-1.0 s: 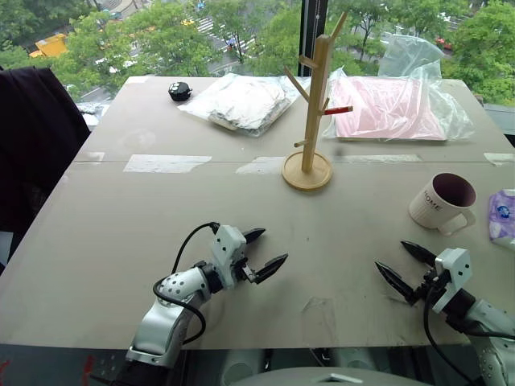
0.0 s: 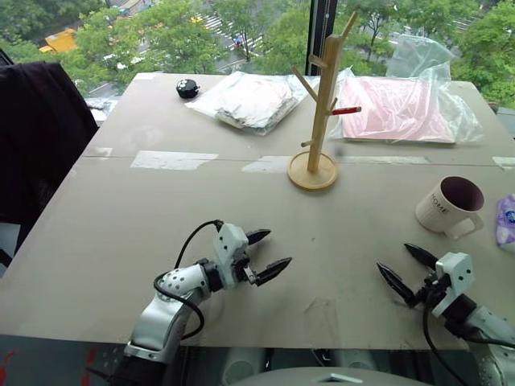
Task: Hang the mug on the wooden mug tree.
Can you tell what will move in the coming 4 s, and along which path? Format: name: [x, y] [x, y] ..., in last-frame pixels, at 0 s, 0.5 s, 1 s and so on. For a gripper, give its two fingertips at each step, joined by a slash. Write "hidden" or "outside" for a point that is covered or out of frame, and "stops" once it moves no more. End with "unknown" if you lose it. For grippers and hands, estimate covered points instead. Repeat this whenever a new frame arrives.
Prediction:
cream mug with purple interior: [449, 206] [449, 206] [449, 206] [450, 203] [434, 202] [398, 176] [362, 131] [352, 133] [344, 139]
left gripper: [271, 231]/[292, 258] [319, 219]/[327, 262] [327, 205]/[336, 249] [327, 198]/[339, 241] [323, 195]/[340, 235] [300, 178]/[328, 207] [262, 162]/[300, 179] [264, 162]/[302, 181] [267, 167]/[304, 187]
right gripper: [377, 262]/[404, 244] [445, 248]/[488, 250] [443, 228]/[484, 234] [453, 225]/[473, 229] [451, 214]/[462, 213] [419, 167]/[425, 162] [377, 105]/[380, 98] [362, 111]/[372, 77] [365, 113]/[385, 71]

